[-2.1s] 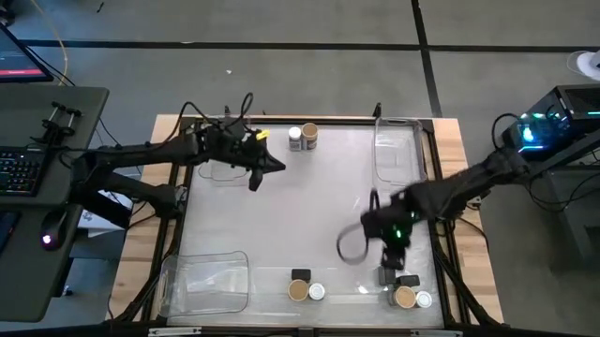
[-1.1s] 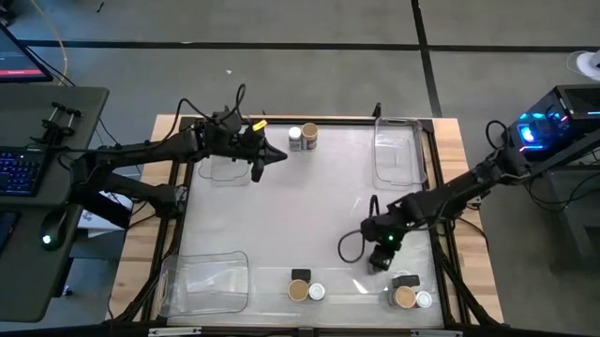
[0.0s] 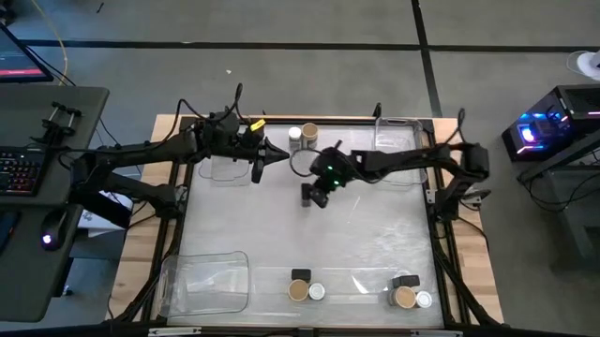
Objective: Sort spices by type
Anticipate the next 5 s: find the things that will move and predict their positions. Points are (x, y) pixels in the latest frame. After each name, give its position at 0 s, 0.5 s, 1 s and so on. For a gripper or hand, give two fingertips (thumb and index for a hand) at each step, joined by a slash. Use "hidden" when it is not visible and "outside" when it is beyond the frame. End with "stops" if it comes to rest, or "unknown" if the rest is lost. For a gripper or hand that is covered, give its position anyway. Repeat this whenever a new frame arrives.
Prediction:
black rectangular spice tin: (307, 195) (300, 192) (300, 192) (300, 192) (301, 192) (304, 191) (303, 186) (281, 163) (246, 132) (242, 132) (241, 134)
robot's left gripper: (289, 156)/(289, 156) (282, 165)/(282, 167) (301, 177)/(294, 189) (308, 185)/(299, 195) (305, 187)/(296, 196) (309, 185)/(299, 195) (306, 186)/(300, 196) (291, 157)/(291, 162) (235, 121)/(240, 123) (237, 129)/(243, 130) (235, 129)/(242, 130)
robot's right gripper: (308, 188)/(308, 188) (339, 167)/(339, 167) (357, 162)/(357, 162) (357, 162)/(357, 162) (357, 162)/(357, 162) (357, 162)/(357, 162) (358, 162)/(358, 162) (357, 158)/(357, 158) (358, 148)/(358, 148) stops

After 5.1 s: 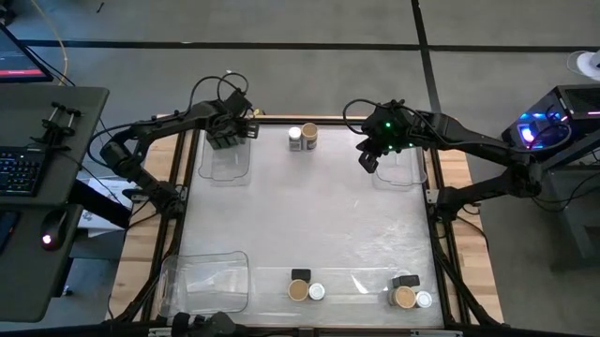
black rectangular spice tin: (301, 275) (301, 275) (301, 275) (301, 275) (301, 275) (301, 275) (301, 275) (303, 266) (289, 238) (272, 217) (262, 214)
robot's left gripper: (235, 129)/(243, 130) (239, 115)/(249, 117) (258, 135)/(259, 136) (300, 211)/(300, 211) (307, 253)/(307, 253) (310, 272)/(310, 272) (304, 279)/(304, 279) (305, 270)/(305, 270) (301, 232)/(301, 232) (266, 212)/(266, 212) (264, 197)/(264, 197)
robot's right gripper: (357, 148)/(357, 148) (357, 148)/(357, 148) (357, 149)/(357, 149) (352, 173)/(352, 173) (370, 228)/(370, 228) (374, 253)/(374, 253) (370, 250)/(370, 250) (369, 248)/(369, 248) (367, 245)/(367, 245) (366, 242)/(366, 242) (365, 241)/(365, 241)

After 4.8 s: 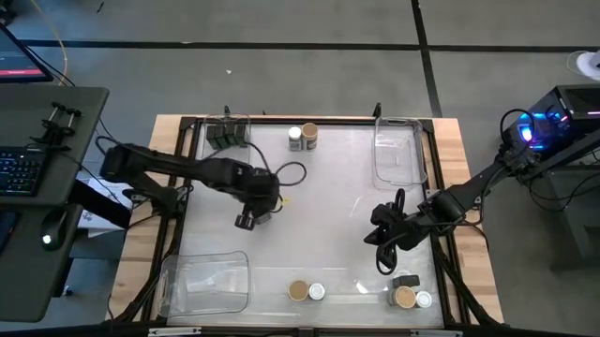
black rectangular spice tin: (262, 214) (262, 214) (262, 214) (262, 214) (252, 201) (235, 179) (219, 158) (213, 151) stops
robot's left gripper: (265, 206)/(265, 206) (254, 200)/(256, 205) (257, 201)/(265, 215) (255, 207)/(264, 221) (258, 204)/(261, 209) (214, 150)/(219, 152) (210, 149)/(215, 150) (208, 150)/(217, 152) (208, 147)/(218, 149) (211, 133)/(224, 135) (271, 170)/(279, 178)

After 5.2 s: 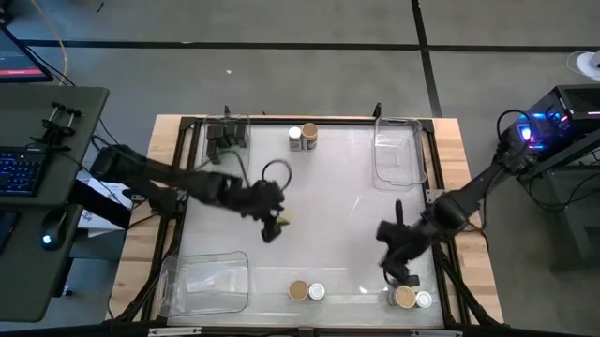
black rectangular spice tin: (406, 282) (406, 282) (404, 279) (400, 272) (367, 236) (333, 214) (305, 198) stops
robot's left gripper: (284, 208)/(289, 220) (283, 190)/(283, 191) (282, 199)/(282, 199) (282, 200)/(282, 200) (282, 200)/(282, 200) (281, 201)/(281, 201) (262, 191)/(262, 191) (290, 180)/(291, 185) (312, 175)/(314, 188) (310, 182)/(308, 198) (309, 187)/(307, 202)
robot's right gripper: (383, 267)/(383, 267) (424, 284)/(424, 284) (411, 288)/(411, 288) (404, 273)/(404, 273) (369, 235)/(369, 235) (315, 209)/(315, 209) (290, 197)/(290, 197) (354, 188)/(354, 188) (384, 188)/(384, 188) (379, 192)/(379, 192) (378, 188)/(378, 188)

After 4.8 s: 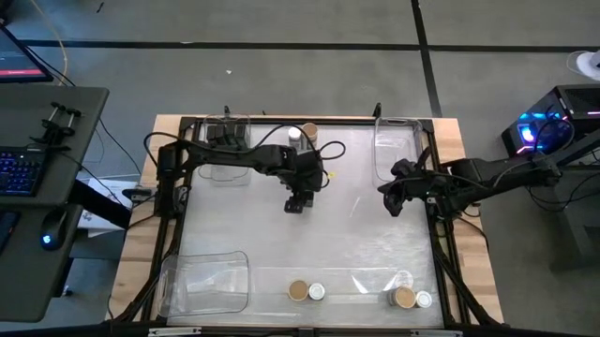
black rectangular spice tin: (305, 198) (305, 198) (299, 160) (225, 139) (221, 149) stops
robot's left gripper: (310, 187)/(307, 202) (309, 189)/(307, 203) (301, 159)/(302, 165) (230, 126)/(235, 129) (220, 146)/(226, 146) (217, 147)/(225, 148) (216, 142)/(225, 143) (236, 134)/(237, 134) (246, 147)/(246, 147) (242, 138)/(242, 138) (240, 129)/(240, 129)

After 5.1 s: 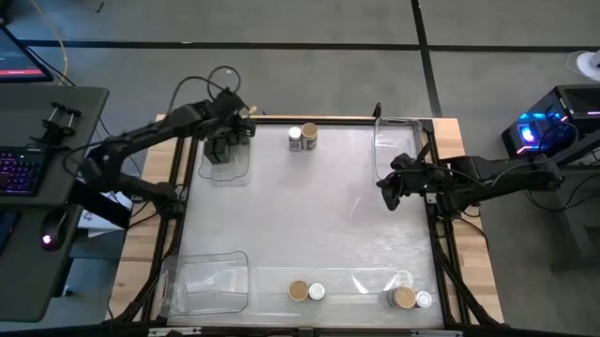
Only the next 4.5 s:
spice jar with white lid: (295, 139) (295, 139) (295, 139) (295, 139) (295, 139) (296, 139) (288, 155) hidden hidden hidden
human hand: outside outside (266, 335)/(262, 321) (268, 333)/(265, 314) (269, 327)/(269, 308) (268, 332)/(267, 319) outside outside outside outside
robot's left gripper: (240, 123)/(240, 123) (278, 124)/(279, 125) (287, 116)/(292, 127) (296, 125)/(296, 138) (296, 126)/(296, 139) (299, 135)/(298, 146) (287, 146)/(288, 155) (254, 220)/(252, 233) (223, 260)/(223, 273) (237, 262)/(238, 274)
robot's right gripper: (377, 184)/(377, 184) (363, 170)/(363, 170) (363, 170)/(364, 169) (363, 171)/(364, 169) (363, 173)/(364, 171) (363, 173)/(364, 172) (363, 174)/(364, 173) (362, 176)/(363, 174) (356, 182)/(356, 180) (355, 185)/(355, 183)

